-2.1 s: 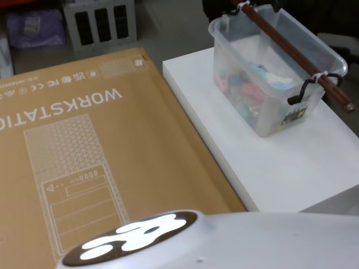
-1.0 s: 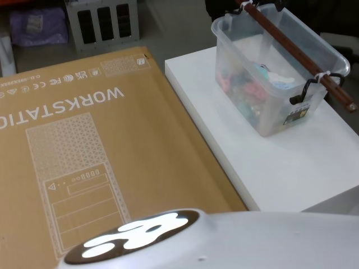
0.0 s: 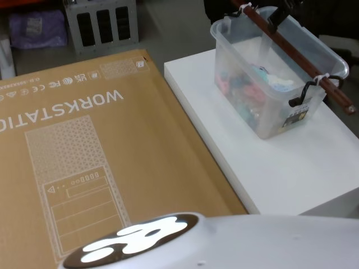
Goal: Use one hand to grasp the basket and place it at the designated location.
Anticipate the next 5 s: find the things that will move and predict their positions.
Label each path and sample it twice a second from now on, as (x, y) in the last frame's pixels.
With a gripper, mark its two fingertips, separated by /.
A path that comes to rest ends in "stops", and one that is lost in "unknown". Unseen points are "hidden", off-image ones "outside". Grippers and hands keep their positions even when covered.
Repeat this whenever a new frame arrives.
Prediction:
clear plastic basket with brown handle: (275, 72) (275, 72) (275, 72) (275, 72) (275, 72) (275, 71) (276, 67) (276, 59) (275, 43) (270, 32) (258, 27)
robot's right gripper: (290, 44)/(272, 14) (289, 53)/(270, 25) (288, 58)/(268, 31) (288, 60)/(268, 33) (286, 60)/(266, 34) (284, 56)/(270, 39) (282, 47)/(278, 40) (283, 41)/(278, 34) (283, 19)/(278, 11) (280, 2)/outside outside

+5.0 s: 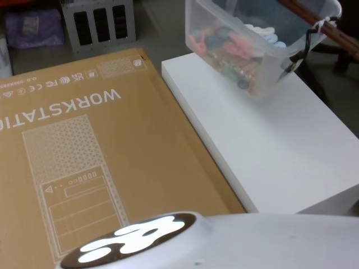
clear plastic basket with brown handle: (258, 27) (235, 31) (206, 44) (177, 65) (164, 86) (152, 106) (141, 125) (130, 145) (123, 156) (119, 169) (120, 179)
robot's right gripper: outside outside (218, 6)/outside (191, 32)/(179, 27) (172, 63)/(160, 60) (158, 93)/(146, 92) (149, 114)/(137, 115) (139, 130)/(127, 131) (130, 143)/(119, 143) (129, 154)/(117, 155) (131, 162)/(120, 163)

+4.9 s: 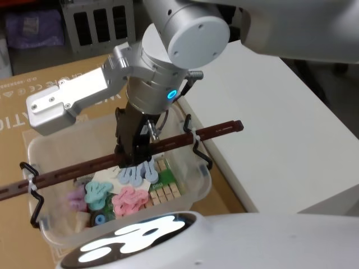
robot's right gripper: (130, 160)/(119, 162) (133, 166)/(122, 167) (135, 169)/(123, 171) (144, 164)/(111, 169) (151, 156)/(105, 161) (154, 134)/(106, 136) (159, 115)/(110, 112) (159, 116)/(110, 114) (155, 122)/(107, 121) (150, 138)/(103, 141) (145, 153)/(98, 158)

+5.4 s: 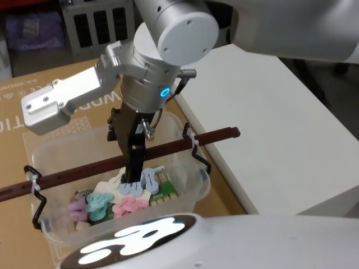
clear plastic basket with brown handle: (121, 179) (121, 179) (121, 179) (121, 179) (124, 176) (127, 165) (134, 139) (156, 96) (183, 67) (219, 49) (249, 45)
robot's right gripper: (144, 158)/(98, 164) (148, 161)/(104, 168) (141, 161)/(108, 165) (130, 162)/(118, 164) (131, 163)/(120, 164) (134, 149)/(123, 150) (143, 120)/(132, 119) (163, 77)/(152, 74) (195, 39)/(185, 33) (233, 15)/(224, 8) (264, 6)/outside

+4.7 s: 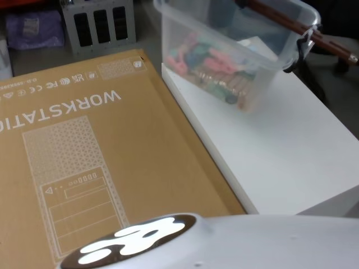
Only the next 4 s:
clear plastic basket with brown handle: (234, 43) (259, 47) (284, 50) (289, 63) (285, 68) (283, 72) (281, 75) (279, 79) (279, 79)
robot's right gripper: (246, 8)/(238, 0) (271, 9)/(265, 1) (292, 22)/(287, 15) (297, 36)/(292, 28) (291, 43)/(287, 35) (286, 52)/(282, 44) (283, 55)/(279, 48) (286, 60)/(277, 46) (293, 57)/(277, 28)

